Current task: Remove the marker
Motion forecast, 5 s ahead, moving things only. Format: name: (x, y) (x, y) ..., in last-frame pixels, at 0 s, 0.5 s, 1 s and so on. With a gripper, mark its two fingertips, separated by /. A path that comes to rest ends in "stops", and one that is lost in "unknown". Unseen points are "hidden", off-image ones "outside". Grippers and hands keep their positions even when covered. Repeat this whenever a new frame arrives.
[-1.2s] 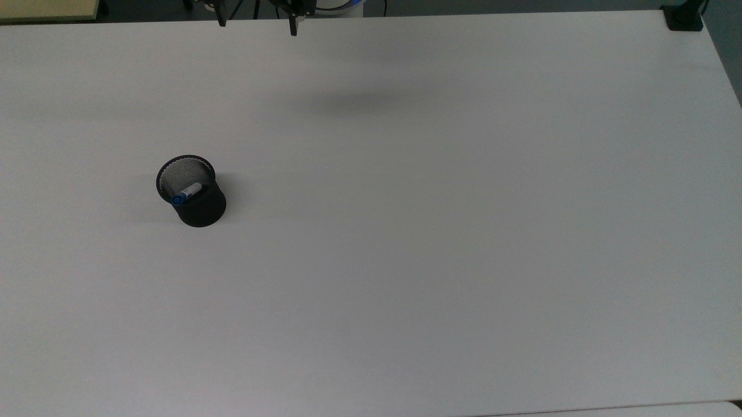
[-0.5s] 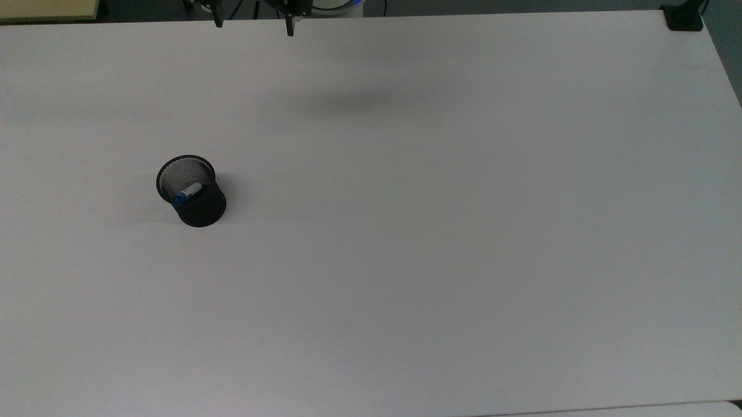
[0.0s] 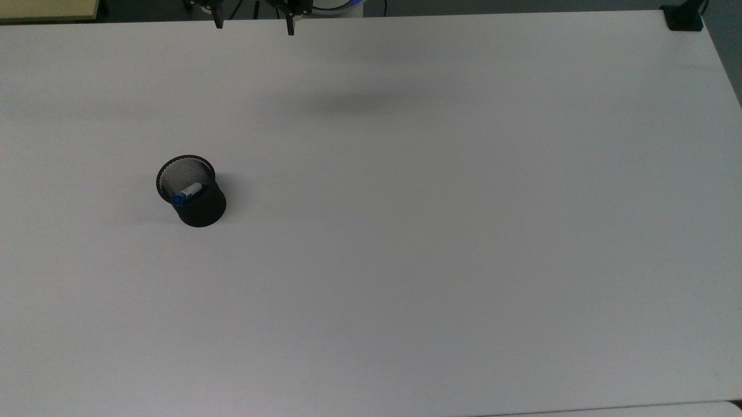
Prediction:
blue-capped marker: (190, 191) (190, 191) (190, 191) (190, 191) (190, 191) (190, 191) (190, 191) (187, 191) (180, 188) (170, 175) (166, 148)
gripper: (223, 24)/(288, 30) (220, 34)/(286, 40) (183, 95)/(247, 103) (157, 153)/(215, 161) (143, 170)/(199, 175) (149, 195)/(195, 200) (166, 206)/(195, 208) (169, 207)/(181, 208) (164, 205)/(175, 206) (152, 191)/(163, 192) (140, 153)/(152, 154)

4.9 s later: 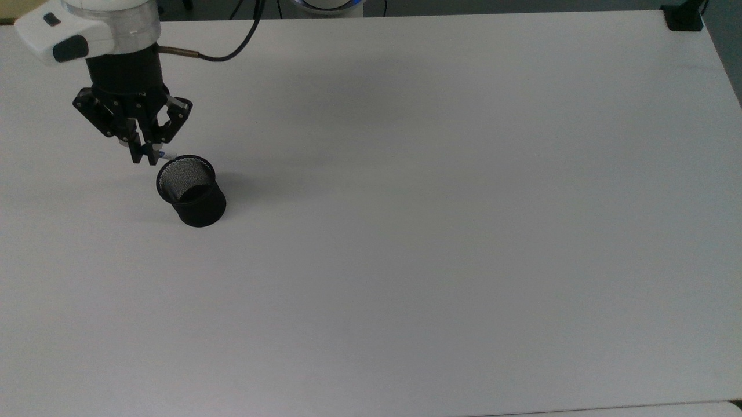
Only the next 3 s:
blue-capped marker: (160, 154) (201, 119) (288, 115) hidden hidden hidden (314, 134)
gripper: (140, 159)/(152, 161) (180, 128)/(192, 129) (283, 134)/(293, 133) (318, 152)/(326, 151) (320, 162)/(332, 162) (306, 168)/(349, 165) (273, 142)/(331, 146)

